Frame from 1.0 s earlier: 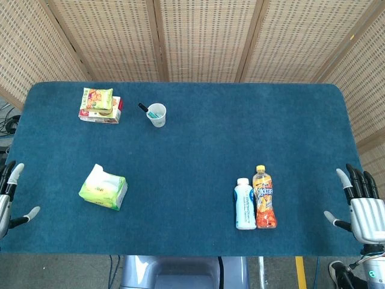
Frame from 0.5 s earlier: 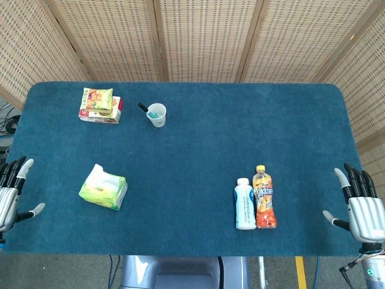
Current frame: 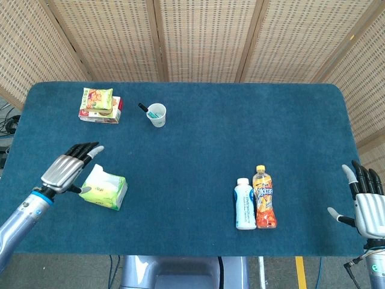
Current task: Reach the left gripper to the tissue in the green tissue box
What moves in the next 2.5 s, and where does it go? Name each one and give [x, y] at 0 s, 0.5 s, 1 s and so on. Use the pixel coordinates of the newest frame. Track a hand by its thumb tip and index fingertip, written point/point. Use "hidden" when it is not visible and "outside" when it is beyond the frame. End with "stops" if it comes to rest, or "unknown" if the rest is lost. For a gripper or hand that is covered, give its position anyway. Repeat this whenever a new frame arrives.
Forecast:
white tissue sheet: [100, 174] [100, 174] [106, 176] [125, 165] [153, 165] [161, 166]
left robot hand: [90, 188]/[103, 147] [109, 187]/[116, 170] [112, 177]/[113, 173] [126, 149]/[127, 145] [149, 152]/[151, 149] [155, 157]/[163, 122]
right robot hand: [329, 209]/[343, 166] [330, 208]/[344, 165] [331, 208]/[346, 165] [331, 208]/[347, 165] [334, 207]/[350, 164] [334, 207]/[351, 164]

